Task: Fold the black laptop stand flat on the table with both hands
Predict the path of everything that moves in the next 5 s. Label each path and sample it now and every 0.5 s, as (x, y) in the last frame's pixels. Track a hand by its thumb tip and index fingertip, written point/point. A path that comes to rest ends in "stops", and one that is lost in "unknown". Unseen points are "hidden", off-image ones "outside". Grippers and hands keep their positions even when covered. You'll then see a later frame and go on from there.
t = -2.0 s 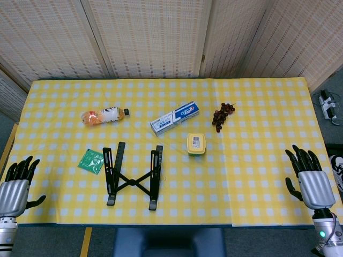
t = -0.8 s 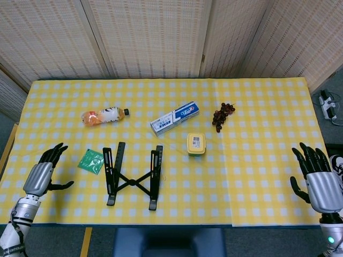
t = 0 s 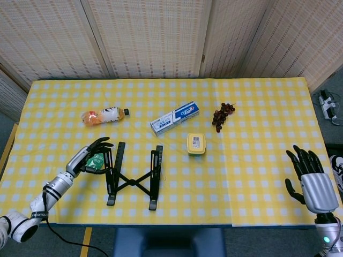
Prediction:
black laptop stand: (133, 176) (134, 176) (135, 179) (136, 181) stops
left robot hand: (109, 169)/(114, 145) (116, 172)/(123, 158) (113, 186)/(118, 172) (112, 196)/(117, 182) (112, 201)/(118, 186) (112, 201)/(118, 186) (111, 198)/(117, 183) (109, 196)/(120, 173) (109, 196)/(122, 168) (110, 197)/(123, 169) (111, 198)/(123, 170)
right robot hand: (286, 179)/(287, 150) (277, 179)/(275, 151) (240, 185)/(232, 158) (198, 194)/(186, 167) (172, 193)/(159, 171) (162, 193)/(149, 175) (160, 199)/(147, 184) (160, 202)/(147, 191) (160, 202)/(149, 194) (161, 201)/(150, 196) (160, 203)/(150, 197)

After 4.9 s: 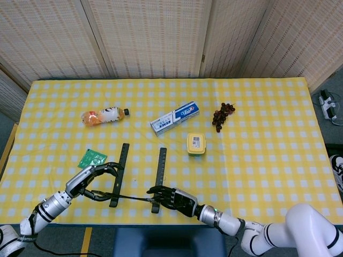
left robot hand: (111, 197)/(123, 169) (111, 202)/(124, 171) (112, 204)/(123, 176) (113, 202)/(121, 175) (114, 200)/(118, 174) (115, 200)/(118, 177) (115, 200)/(118, 179) (114, 199)/(117, 179) (114, 199)/(117, 179) (116, 199)/(120, 181) (113, 200)/(120, 180)
right robot hand: (160, 201)/(151, 198) (160, 209)/(147, 197) (159, 208)/(145, 192) (160, 203)/(145, 186) (160, 201)/(145, 183) (161, 200)/(146, 183) (161, 199)/(147, 182) (161, 199)/(147, 182) (161, 199)/(147, 183) (162, 201)/(148, 184) (163, 203)/(149, 185)

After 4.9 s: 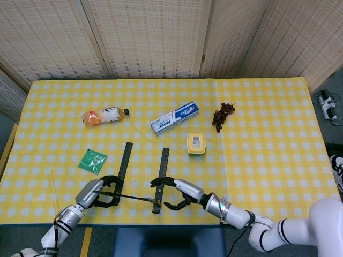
black laptop stand: (138, 182) (137, 182) (137, 181) (138, 178) (140, 177) (141, 178) (141, 178) (141, 178) (143, 179) stops
left robot hand: (115, 201)/(122, 183) (106, 194)/(114, 171) (94, 182)/(100, 157) (87, 173)/(92, 149) (90, 169)/(97, 146) (98, 165)/(107, 140) (110, 163)/(122, 136) (118, 162)/(132, 135) (123, 163)/(135, 135) stops
right robot hand: (164, 203)/(151, 186) (157, 205)/(144, 182) (155, 204)/(139, 173) (161, 190)/(147, 155) (169, 175)/(160, 141) (177, 178)/(164, 152) (179, 185)/(166, 171) (179, 186)/(169, 178) (175, 185)/(167, 179) (170, 188)/(163, 183) (165, 192)/(157, 186)

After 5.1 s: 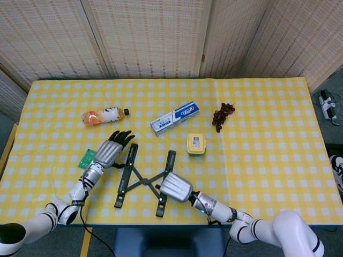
black laptop stand: (145, 180) (147, 179) (148, 178) (150, 178) (151, 178) (151, 178) (151, 178) (150, 178) (150, 178) (155, 178) (158, 179)
left robot hand: (125, 165)/(135, 136) (128, 166)/(137, 138) (131, 169)/(141, 141) (134, 172)/(145, 143) (131, 171)/(140, 140) (122, 167)/(128, 135) (117, 167)/(121, 134) (114, 167)/(117, 134) stops
right robot hand: (163, 193)/(156, 186) (160, 193)/(153, 186) (156, 193)/(149, 186) (153, 193)/(146, 185) (152, 190)/(142, 182) (150, 185)/(136, 178) (146, 185)/(132, 178) (147, 188)/(130, 178) (149, 188)/(131, 177) (152, 187)/(135, 177) (153, 186)/(134, 175)

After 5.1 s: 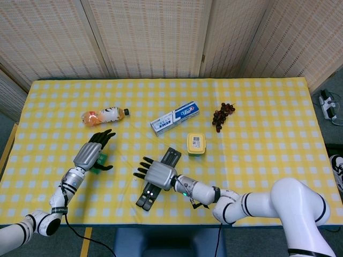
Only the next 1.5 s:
left robot hand: (113, 167)/(115, 133) (96, 163)/(95, 130) (71, 169)/(66, 135) (59, 179)/(50, 145)
right robot hand: (153, 186)/(133, 174) (190, 178)/(166, 152) (240, 173)/(231, 138) (268, 180)/(270, 143)

